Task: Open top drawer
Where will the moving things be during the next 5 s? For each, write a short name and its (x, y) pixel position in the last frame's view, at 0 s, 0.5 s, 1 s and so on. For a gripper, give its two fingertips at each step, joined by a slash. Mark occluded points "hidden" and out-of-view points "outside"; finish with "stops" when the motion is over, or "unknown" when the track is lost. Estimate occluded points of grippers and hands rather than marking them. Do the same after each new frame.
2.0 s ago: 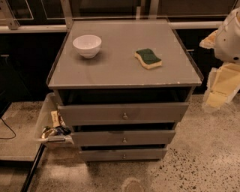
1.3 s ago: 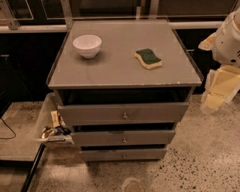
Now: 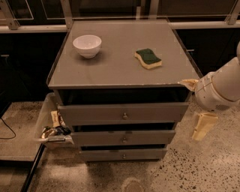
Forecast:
robot gripper with yellow fingers: (179, 83)/(195, 139) (177, 84)/(193, 139) (174, 87)/(187, 139) (170, 89)/(181, 138) (167, 88)/(176, 134) (165, 89)/(174, 135) (158, 93)/(165, 136) (156, 93)/(162, 136) (154, 94)/(160, 135) (153, 95)/(158, 131) (152, 99)/(154, 122)

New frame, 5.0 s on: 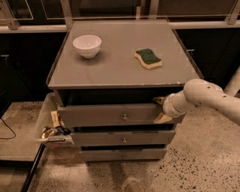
gray top drawer: (123, 100) (123, 104) (123, 105) (123, 105) (123, 105) (123, 105) (123, 109) (123, 111) stops
robot gripper with yellow fingers: (152, 99)/(154, 122) (154, 106)/(155, 123) (154, 108)/(155, 123) (155, 108)/(156, 125) (159, 108)/(161, 130) (163, 108)/(166, 135) (166, 114)/(168, 130) (166, 117)/(169, 126) (166, 118)/(169, 126) (165, 117)/(169, 129) (160, 112)/(168, 137)

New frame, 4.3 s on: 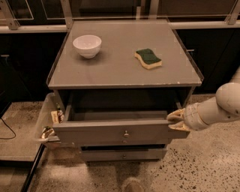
gray top drawer: (123, 112) (123, 112) (123, 111) (123, 111) (123, 111) (124, 114) (124, 116) (124, 118) (124, 118) (124, 120) (124, 122)
robot gripper with yellow fingers: (166, 118)/(169, 126) (161, 114)/(168, 134) (156, 110)/(168, 142) (153, 107)/(168, 148) (153, 111)/(164, 145) (156, 118)/(161, 140) (158, 122)/(160, 139) (159, 125)/(162, 141) (160, 126)/(162, 142) (164, 128)/(170, 156) (168, 131)/(179, 171)

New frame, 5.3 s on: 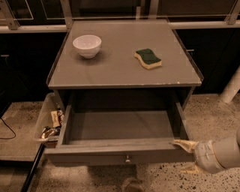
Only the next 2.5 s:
robot gripper with yellow fingers: (171, 142)/(180, 171) (172, 146)/(178, 164) (172, 148)/(182, 172) (173, 148)/(189, 187) (173, 130)/(194, 181) (174, 113)/(197, 171)

